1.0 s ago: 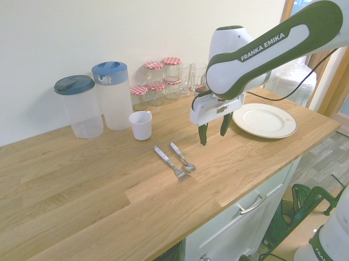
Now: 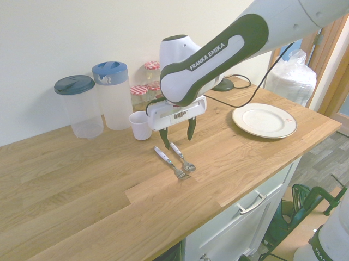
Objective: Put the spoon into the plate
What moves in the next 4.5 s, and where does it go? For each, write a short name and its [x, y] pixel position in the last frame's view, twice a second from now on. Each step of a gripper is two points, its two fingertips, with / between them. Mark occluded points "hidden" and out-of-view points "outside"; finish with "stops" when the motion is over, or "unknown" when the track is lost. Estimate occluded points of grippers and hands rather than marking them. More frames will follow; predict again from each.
white-handled spoon: [183, 157] [183, 157] [183, 157] [184, 157] [185, 156] [202, 142] [239, 117] [261, 117] [264, 120] [263, 119]
gripper: [190, 137]/[170, 145] [188, 141]/[169, 149] [186, 142]/[169, 149] [180, 145]/[173, 148] [176, 147]/[175, 147] [183, 129]/[182, 129] [229, 108]/[228, 108] [255, 109]/[254, 109] stops

